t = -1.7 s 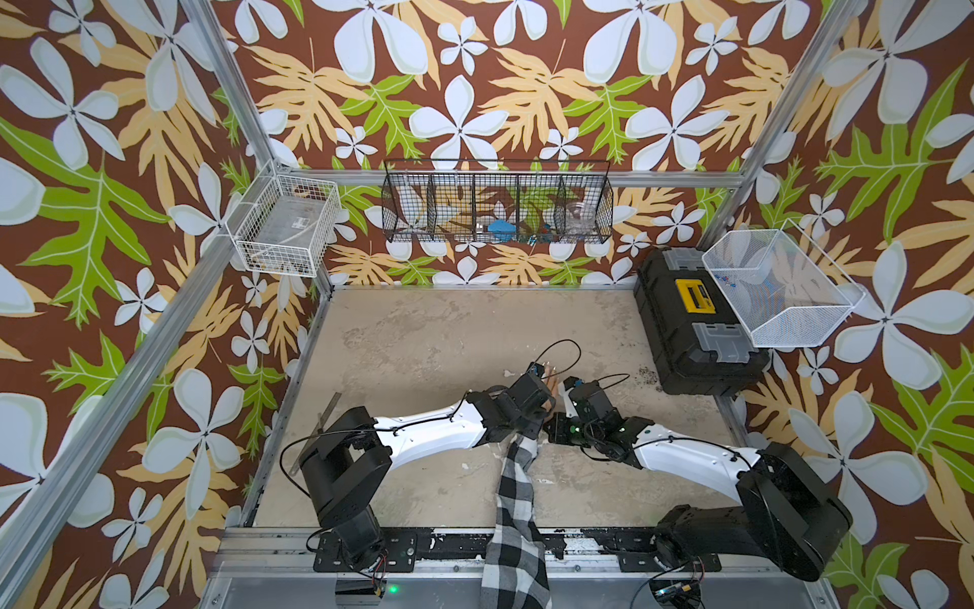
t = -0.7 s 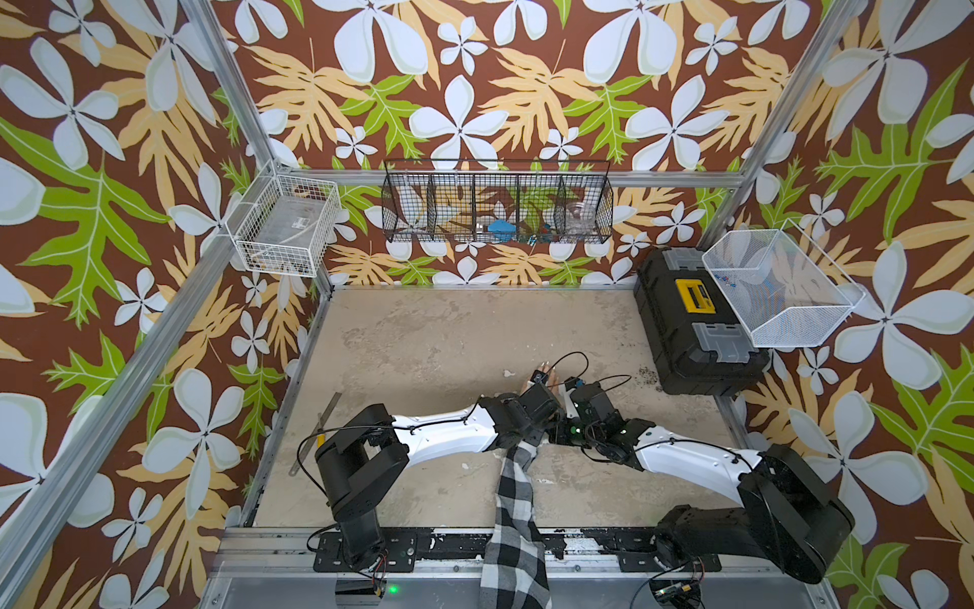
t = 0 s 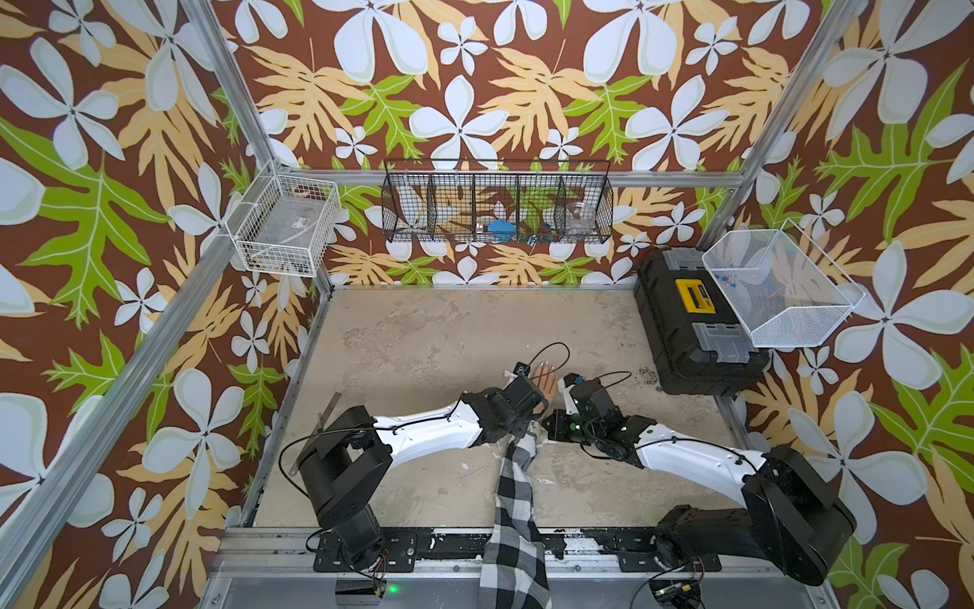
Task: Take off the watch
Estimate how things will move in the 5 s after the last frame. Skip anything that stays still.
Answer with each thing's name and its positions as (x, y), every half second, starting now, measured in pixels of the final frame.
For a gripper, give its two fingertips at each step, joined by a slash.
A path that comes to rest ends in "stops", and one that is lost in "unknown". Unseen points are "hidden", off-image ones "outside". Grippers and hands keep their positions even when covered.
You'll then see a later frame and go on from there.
robot's left gripper: (505, 407)/(523, 414) (507, 417)/(524, 423) (509, 422)/(525, 426) stops
robot's right gripper: (542, 424)/(543, 424) (533, 409)/(534, 409) (518, 402)/(532, 403) (525, 419)/(543, 426) (518, 416)/(533, 426) (519, 417)/(533, 427) (522, 418)/(535, 429) (519, 414)/(532, 425) (514, 407)/(527, 417) (512, 397)/(526, 405) (538, 419)/(550, 417)

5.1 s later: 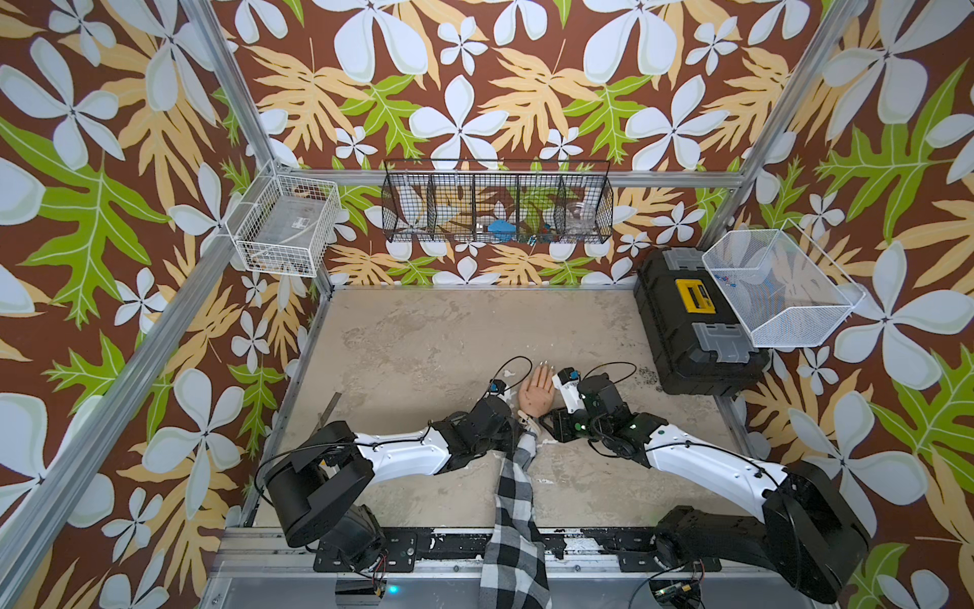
robot's right gripper: (539, 421)/(549, 418) (533, 428)/(543, 424) (528, 428)/(538, 423) (531, 427)/(534, 426) (538, 434)/(544, 431) (529, 428)/(536, 425) (529, 425)/(531, 424) (538, 431)/(539, 431) (549, 439)/(550, 438) stops

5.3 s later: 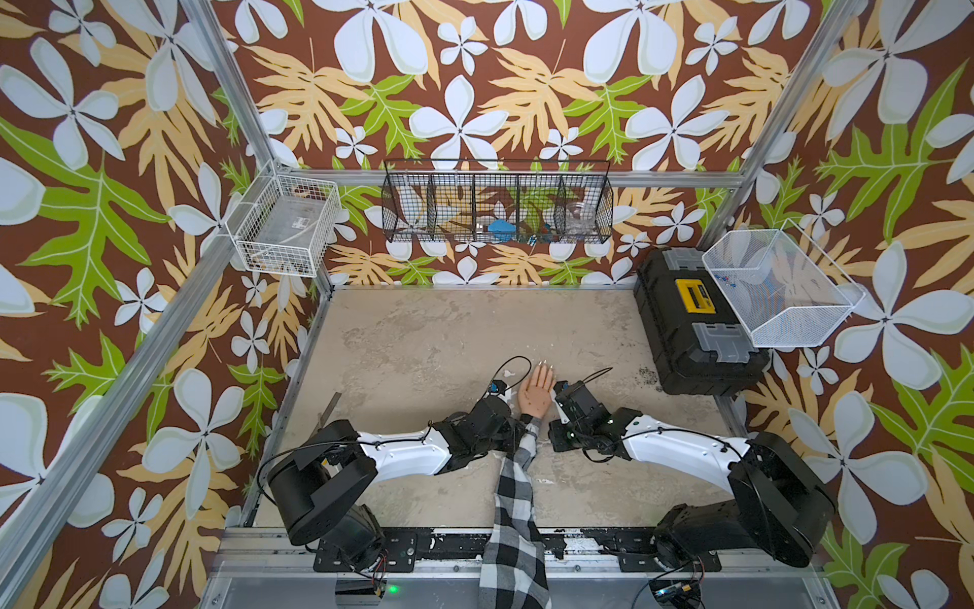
beige strap wristwatch: (530, 420) (530, 420) (534, 420) (547, 421) (572, 401) (598, 370) (599, 384) (607, 408) stops
robot's left gripper: (511, 428)/(524, 430) (511, 428)/(524, 430) (510, 427)/(524, 429) (510, 425)/(524, 427) (509, 424)/(523, 426) (510, 422)/(524, 424) (510, 420)/(524, 422) (511, 418)/(525, 420) (511, 409)/(526, 411) (500, 386)/(517, 387) (440, 359)/(478, 358)
robot's right gripper: (549, 436)/(557, 434) (552, 437)/(553, 437) (549, 416)/(551, 416) (553, 394)/(554, 394) (580, 375)/(581, 375) (602, 343)/(603, 343) (611, 366)/(612, 366) (625, 394)/(626, 395) (622, 396)/(658, 415) (639, 383)/(676, 407) (633, 357)/(672, 373)

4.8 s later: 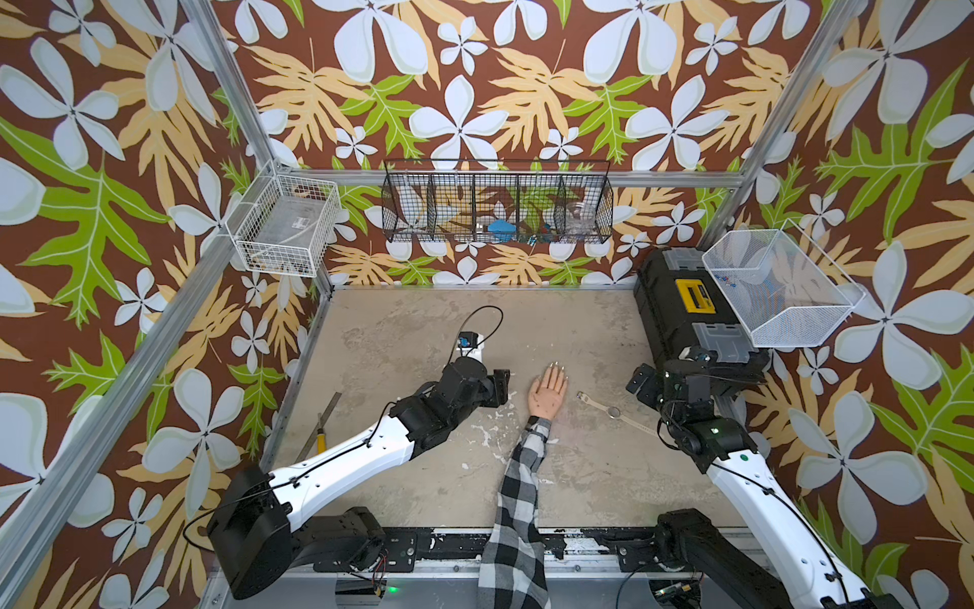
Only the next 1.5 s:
robot's left gripper: (481, 372)/(508, 373) (391, 359)/(434, 353) (352, 387)/(392, 378) (363, 378)/(401, 372)
robot's right gripper: (637, 370)/(674, 391) (630, 358)/(672, 367) (624, 378)/(664, 383) (614, 371)/(652, 371)

